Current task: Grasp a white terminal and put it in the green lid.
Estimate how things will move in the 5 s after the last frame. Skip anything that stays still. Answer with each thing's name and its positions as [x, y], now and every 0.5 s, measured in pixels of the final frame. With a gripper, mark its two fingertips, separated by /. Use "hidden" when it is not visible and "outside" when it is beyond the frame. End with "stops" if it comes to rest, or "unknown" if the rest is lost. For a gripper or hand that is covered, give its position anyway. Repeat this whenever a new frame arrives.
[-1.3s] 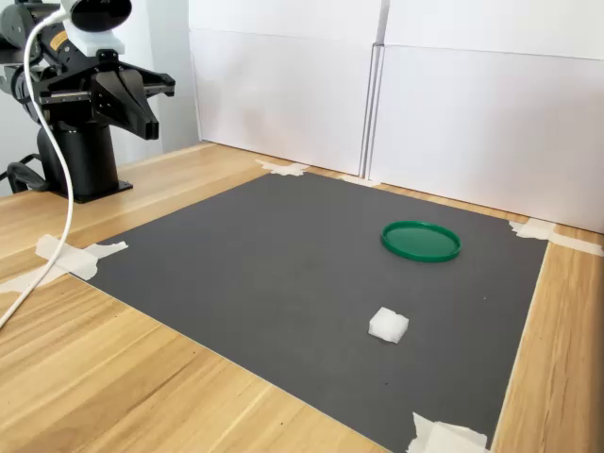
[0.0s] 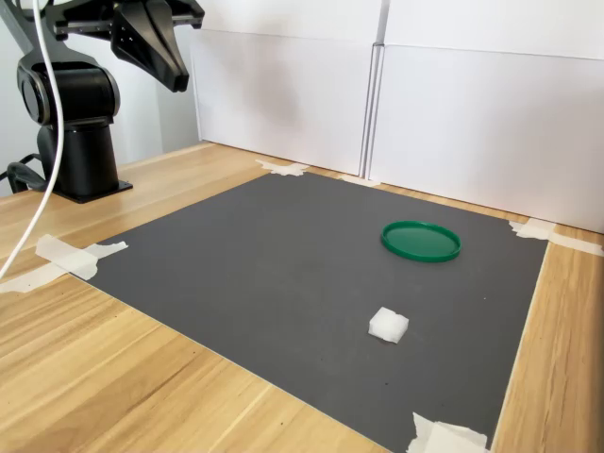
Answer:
white terminal block: [388, 325] [388, 325] [388, 325] [388, 325] [388, 325] [388, 325] [388, 325] [388, 315] [388, 300] [388, 285] [394, 249]
black robot gripper: [177, 90]/[184, 89] [250, 110]/[252, 108] [323, 130]/[321, 127] [359, 167]/[347, 162] [388, 193]/[354, 180] [405, 236]/[364, 211] [408, 302]/[372, 261] [407, 322]/[375, 279] [404, 311]/[376, 276] [401, 301]/[376, 272] [405, 264]/[383, 243]

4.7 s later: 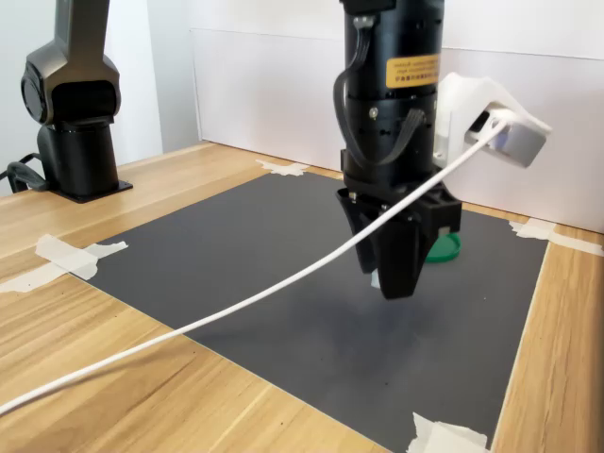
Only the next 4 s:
white terminal block: [388, 278] [398, 229] [409, 196] [419, 225] [417, 232] stops
black robot gripper: [399, 296]/[377, 271] [409, 242]/[388, 225] [418, 205]/[398, 194] [429, 235]/[408, 223] [431, 237]/[404, 224] [405, 136]/[384, 126] [373, 9]/[361, 2] outside outside

